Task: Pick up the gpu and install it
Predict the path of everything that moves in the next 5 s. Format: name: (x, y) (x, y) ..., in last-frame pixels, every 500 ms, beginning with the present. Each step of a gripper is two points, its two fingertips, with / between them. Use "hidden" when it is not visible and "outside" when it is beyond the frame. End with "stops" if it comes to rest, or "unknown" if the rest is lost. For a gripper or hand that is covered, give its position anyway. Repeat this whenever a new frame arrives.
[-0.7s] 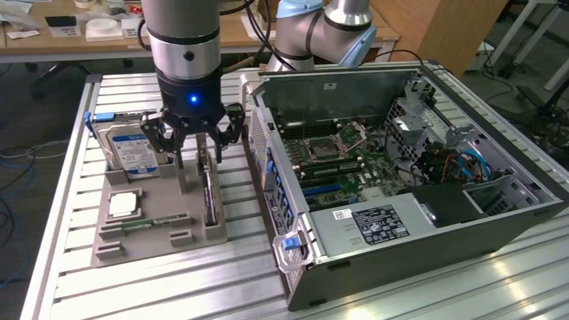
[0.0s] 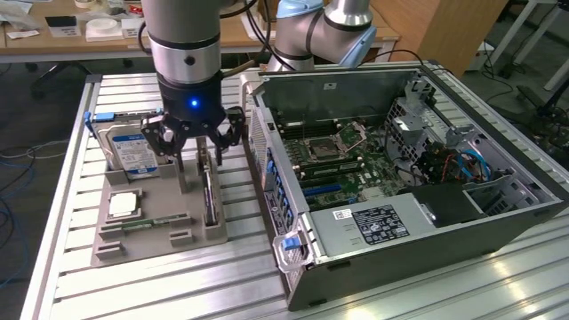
gripper: (217, 163)/(183, 168) (217, 165)/(183, 170) (217, 167)/(183, 172) (218, 168)/(184, 173) (218, 169)/(184, 175) (218, 171)/(184, 176) (218, 172)/(185, 178) (218, 175)/(185, 180) (219, 178)/(186, 184) stops

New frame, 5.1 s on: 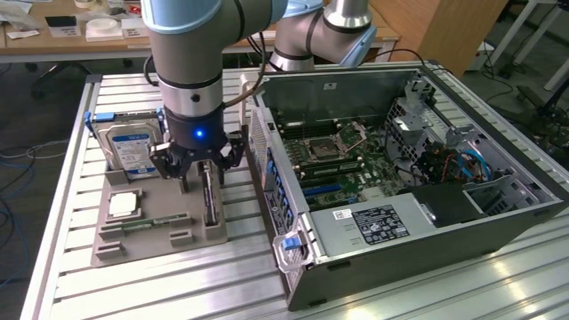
gripper: (219, 181)/(187, 187) (219, 183)/(188, 189) (220, 186)/(188, 192) (220, 188)/(188, 194) (220, 188)/(188, 194) (220, 188)/(189, 194) (220, 190)/(189, 196) (220, 191)/(190, 197) (217, 193)/(195, 197) stops

